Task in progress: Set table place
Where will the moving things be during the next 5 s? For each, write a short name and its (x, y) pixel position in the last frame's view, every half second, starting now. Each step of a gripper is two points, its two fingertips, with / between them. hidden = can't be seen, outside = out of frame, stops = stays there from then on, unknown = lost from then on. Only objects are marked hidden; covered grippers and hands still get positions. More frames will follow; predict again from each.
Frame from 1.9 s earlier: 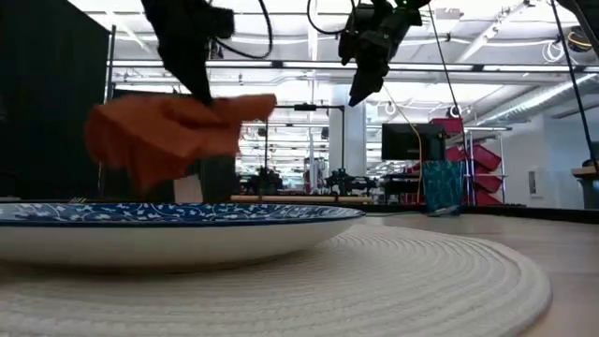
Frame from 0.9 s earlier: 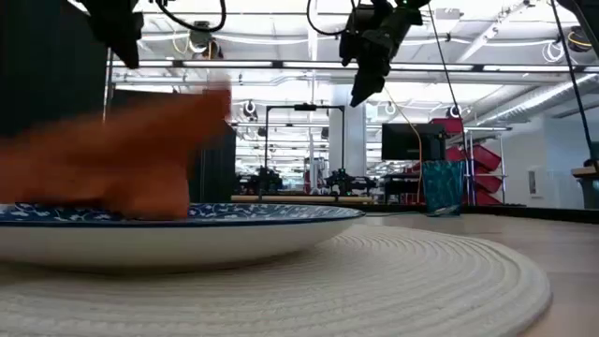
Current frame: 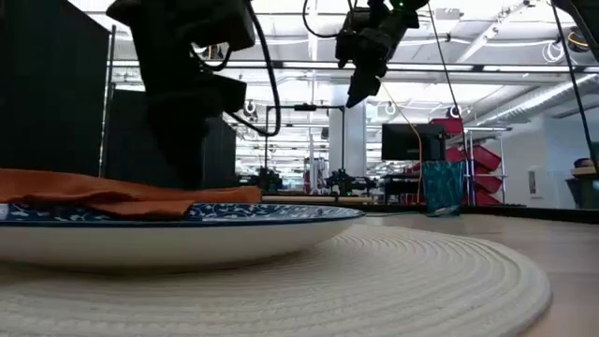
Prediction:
orange cloth napkin: (108, 194) (108, 194) (125, 186) (111, 172) (47, 130) (48, 104) (119, 126) (136, 129) (217, 133) (225, 134) (230, 135)
round cream woven placemat: (220, 281) (220, 281) (211, 279) (206, 278) stops
left gripper: (187, 191)/(198, 189) (206, 200)/(219, 198) (197, 166)/(206, 165) (159, 121)/(164, 120) (109, 84)/(114, 83) outside (120, 29)/(125, 28) (139, 45)/(144, 43) (217, 58)/(222, 56) (241, 67)/(245, 65) (249, 68)/(254, 66)
right gripper: (346, 107)/(350, 108) (348, 108)/(352, 109) (348, 107)/(351, 108) (347, 107)/(351, 108) (347, 107)/(351, 108) (346, 107)/(350, 108) (347, 107)/(350, 108) (337, 97)/(353, 105) (297, 88)/(325, 102) (281, 83)/(313, 98) (277, 77)/(288, 90)

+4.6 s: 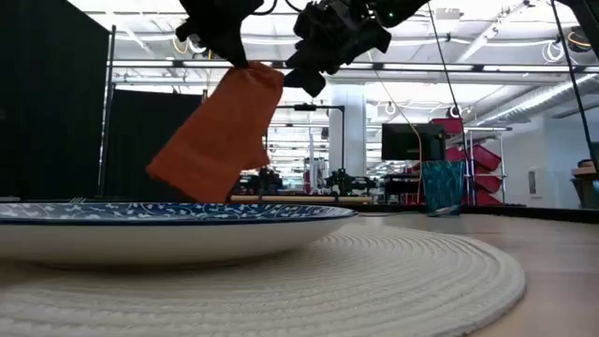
orange cloth napkin: (222, 134) (232, 135) (227, 131) (234, 138) (302, 101) (371, 64) (360, 42) (232, 40) (103, 39) (170, 173) (192, 183)
left gripper: (242, 68)/(247, 66) (251, 67)/(256, 66) (254, 66)/(258, 64) (249, 73)/(254, 71) (251, 83)/(255, 81) (253, 93)/(257, 91) (247, 87)/(254, 83) (231, 58)/(241, 49) (215, 28)/(229, 15) (192, 19)/(199, 14) (192, 20)/(199, 15)
right gripper: (279, 82)/(312, 96) (277, 76)/(283, 89) (277, 88)/(281, 93) (279, 89)/(283, 93) outside outside outside outside outside (234, 114)/(240, 117) (278, 128)/(307, 130)

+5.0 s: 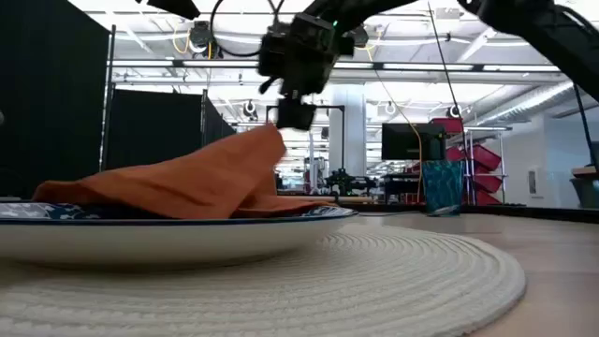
orange cloth napkin: (192, 183) (192, 183) (192, 183) (192, 183) (192, 181) (182, 174) (130, 166) (109, 168) (96, 174) (76, 187) (129, 185)
left gripper: (192, 20)/(199, 15) (187, 60)/(202, 63) (174, 105)/(191, 106) (161, 151)/(180, 150) (154, 173)/(164, 172) (138, 153)/(147, 152) (100, 129)/(108, 129) (97, 122)/(104, 122) (102, 130)/(108, 129) (81, 168)/(87, 167) (159, 189)/(165, 188)
right gripper: (278, 128)/(307, 130) (334, 99)/(357, 85) (350, 72)/(374, 61) (365, 45)/(392, 37) (375, 29)/(403, 22) (376, 28)/(404, 21) (381, 22)/(409, 16) (376, 29)/(406, 24) (369, 47)/(399, 41) (356, 66)/(385, 67) (353, 95)/(382, 95)

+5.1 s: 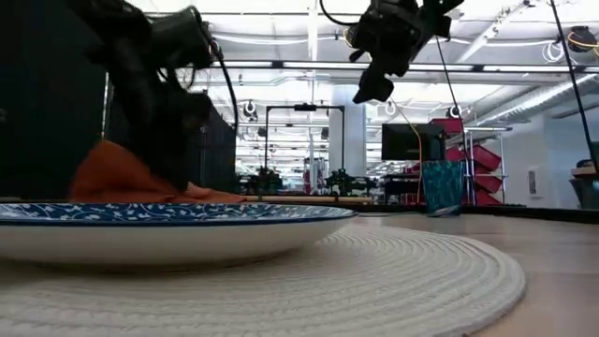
orange cloth napkin: (142, 183) (217, 187) (257, 176) (270, 184) (285, 189) (290, 192) stops
round cream woven placemat: (206, 278) (241, 286) stops
left gripper: (180, 192)/(185, 190) (246, 191)/(252, 189) (292, 156)/(298, 154) (315, 169)/(321, 167) (325, 147)/(334, 138) (288, 157)/(294, 152) (250, 106)/(258, 100) (231, 88)/(239, 82) (222, 90)/(229, 86) (221, 94)/(226, 90) (220, 95)/(225, 91)
right gripper: (353, 101)/(383, 101) (346, 97)/(379, 99) (347, 100)/(380, 100) (353, 118)/(387, 111) (354, 119)/(388, 112) (357, 121)/(391, 114) (321, 110)/(336, 122) (297, 139)/(313, 149) (294, 171)/(313, 170) (299, 177)/(319, 171) (306, 173)/(320, 169)

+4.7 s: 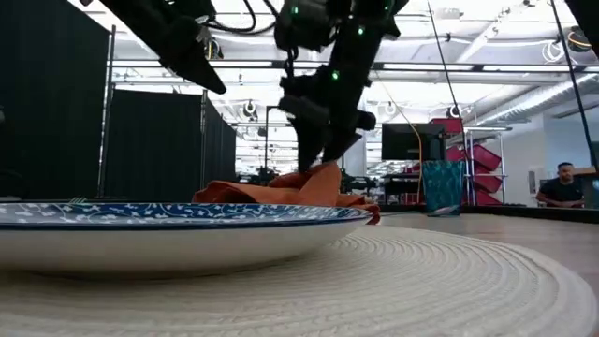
orange cloth napkin: (290, 193) (290, 193) (292, 183) (308, 146) (316, 137) (306, 136) (307, 137) (308, 138) (306, 136) (299, 130) (292, 125)
left gripper: (221, 94)/(226, 90) (219, 96)/(224, 92) (217, 98)/(222, 94) (229, 89)/(235, 83) (262, 84)/(272, 75) (282, 101)/(294, 93) (286, 110)/(298, 102) (289, 120)/(301, 112) (283, 117)/(294, 110) (263, 94)/(271, 89) (243, 72)/(249, 68)
right gripper: (301, 174)/(320, 168) (309, 173)/(320, 169) (311, 150)/(315, 148) (305, 71)/(310, 71) (316, 49)/(320, 51) (311, 52)/(316, 54) (312, 54)/(317, 56) (313, 55)/(318, 57) (314, 57)/(318, 59) stops

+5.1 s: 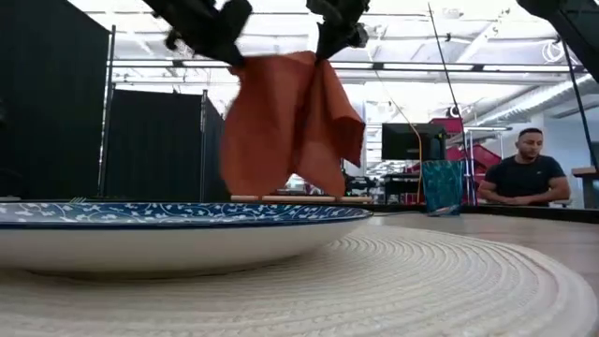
orange cloth napkin: (290, 124) (270, 120) (265, 130) (265, 151) (257, 158) (246, 162) (239, 176) (238, 195) (257, 198) (259, 200) (262, 201)
left gripper: (239, 67)/(244, 64) (208, 55)/(213, 52) (195, 63)/(200, 60) (196, 88)/(201, 85) (180, 99)/(185, 95) (155, 110)/(161, 107) (124, 126)/(130, 123) (104, 143)/(111, 139) (153, 147)/(160, 143) (160, 172)/(167, 168) (166, 171)/(171, 168)
right gripper: (314, 62)/(319, 62) (310, 63)/(315, 64) (309, 80)/(313, 81) (307, 105)/(311, 105) (294, 111)/(299, 112) (282, 114)/(288, 115) (297, 127)/(304, 125) (324, 152)/(334, 148) (332, 180)/(359, 194) (312, 175)/(334, 190) (323, 193)/(331, 193)

